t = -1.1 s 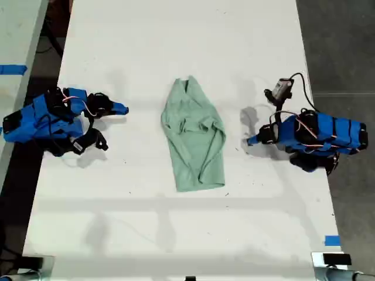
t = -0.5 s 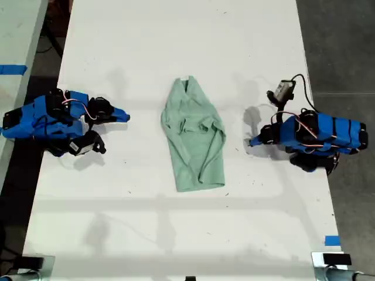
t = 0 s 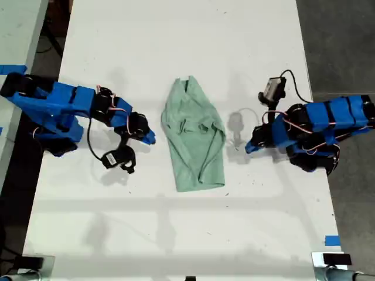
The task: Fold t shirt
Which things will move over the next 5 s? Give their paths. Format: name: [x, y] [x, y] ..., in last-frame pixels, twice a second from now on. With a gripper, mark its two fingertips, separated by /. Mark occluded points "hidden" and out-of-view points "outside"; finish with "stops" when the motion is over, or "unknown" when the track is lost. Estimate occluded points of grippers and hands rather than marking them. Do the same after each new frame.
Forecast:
green t-shirt: [194, 136] [194, 137] [195, 137] [193, 137] [190, 138] [186, 130] [188, 118] [180, 110] [176, 103] stops
robot's left gripper: [152, 141]/[152, 141] [172, 165]/[183, 166] [182, 175]/[186, 175] [180, 175]/[180, 175] [178, 178]/[179, 178] [178, 151]/[178, 151] [170, 112]/[170, 112] [162, 87]/[162, 86] [149, 75]/[160, 72] [136, 73]/[146, 69] [128, 132]/[130, 131]
robot's right gripper: [251, 150]/[250, 150] [231, 172]/[216, 173] [230, 174]/[218, 175] [227, 178]/[220, 179] [216, 177]/[215, 177] [204, 131]/[203, 131] [212, 93]/[212, 93] [199, 82]/[198, 81] [200, 71]/[185, 68] [229, 91]/[211, 90] [256, 139]/[246, 140]

